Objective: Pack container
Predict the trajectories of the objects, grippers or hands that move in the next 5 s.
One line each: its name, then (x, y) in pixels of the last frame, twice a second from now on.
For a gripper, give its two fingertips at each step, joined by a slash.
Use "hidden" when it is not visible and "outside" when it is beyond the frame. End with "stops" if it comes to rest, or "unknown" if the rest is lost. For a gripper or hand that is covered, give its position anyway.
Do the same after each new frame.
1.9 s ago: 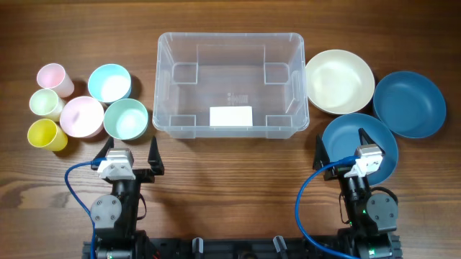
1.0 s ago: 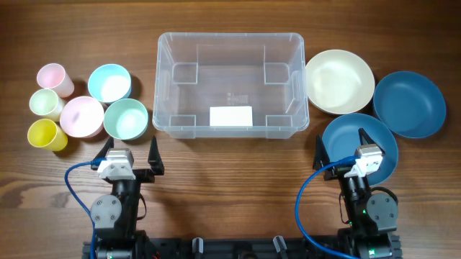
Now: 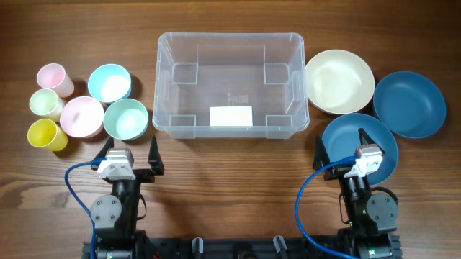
robot's right gripper: (319, 135)/(359, 129) (321, 133)/(361, 127) (338, 127)/(383, 124) (348, 112)/(398, 107) (357, 95)/(399, 110) (410, 118)/(440, 150) (398, 144)/(423, 176) (378, 159)/(400, 188) (373, 164)/(392, 189) (379, 174)/(383, 180) (380, 176)/(380, 176)

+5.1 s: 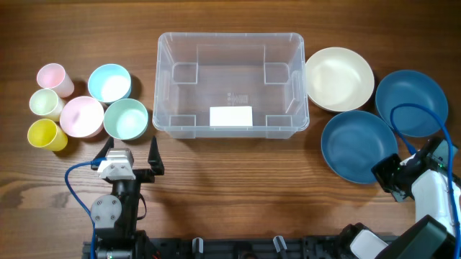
dark blue plate: (359, 147) (361, 138) (368, 119) (349, 81) (282, 66) (250, 75) (242, 86) (246, 92) (250, 94) stops
robot's right gripper: (378, 176)/(378, 177) (379, 175)/(379, 176) (397, 143)/(397, 143) (404, 96)/(404, 96) (314, 57)/(315, 57) (283, 67)/(284, 67) (275, 71)/(275, 71) (278, 77)/(278, 77) (266, 83)/(293, 67) (288, 64)/(324, 55) (458, 88)/outside

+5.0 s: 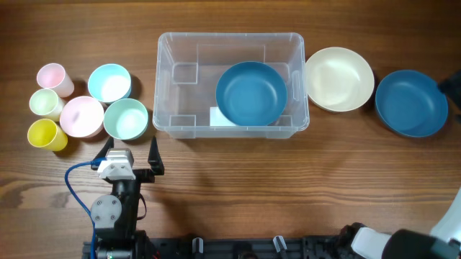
dark blue plate: (411, 103) (411, 103) (411, 103) (411, 103) (411, 103) (407, 105) (410, 91) (338, 86) (267, 81) (252, 84) (251, 90)
robot's right gripper: (458, 88)/outside (435, 123)/(451, 156) (427, 123)/(440, 152) (423, 126)/(432, 145) (420, 135)/(424, 143) (421, 138)/(421, 139) (449, 116)/(449, 116) (361, 59)/(361, 59) (291, 67)/(292, 67) (280, 72)/(297, 69) (311, 55)/(331, 56)

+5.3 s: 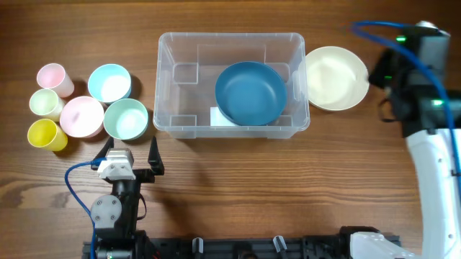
cream plate: (335, 78) (335, 78) (336, 78) (344, 67) (336, 48) (281, 60) (253, 84) (253, 90) stops
robot's right gripper: (390, 63)/(410, 73) (378, 86)/(395, 100) (360, 96)/(371, 105) (363, 99)/(364, 99) (397, 46)/(397, 46) (311, 57)/(311, 57) (285, 72)/(292, 71) (276, 74)/(303, 70) (355, 67)/(396, 79) (387, 75)/(429, 97) (386, 75)/(429, 97)

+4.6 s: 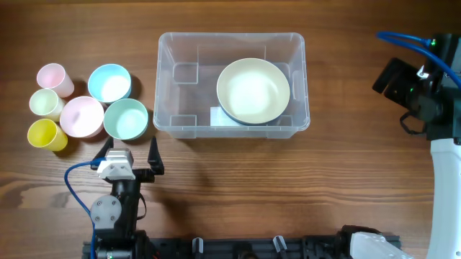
mint green bowl: (126, 119) (126, 119) (126, 119) (126, 119) (126, 119) (126, 119) (126, 119) (127, 118) (129, 113) (155, 86) (182, 59)
robot's left gripper: (113, 137)/(152, 136) (101, 138)/(141, 133) (69, 112)/(117, 101) (85, 147)/(114, 117) (106, 148)/(125, 116) (101, 150)/(115, 118) (107, 143)/(118, 115) (121, 130)/(121, 129) (120, 131)/(120, 131) (113, 104)/(113, 104) (157, 69)/(157, 69)

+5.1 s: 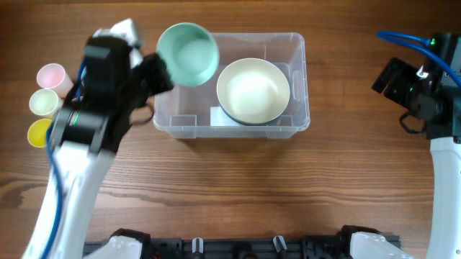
mint green bowl: (187, 54) (205, 56) (204, 59) (200, 67) (196, 78) (194, 83) stops
robot's left gripper: (165, 60)/(165, 60) (183, 60)/(183, 60) (182, 62)/(182, 62) (181, 61)/(184, 60) (165, 63)/(187, 59) (102, 66)/(131, 46) (65, 116)/(77, 84) (67, 123)/(87, 106) (83, 116)/(103, 108) (99, 112)/(119, 107) (101, 115)/(118, 111)

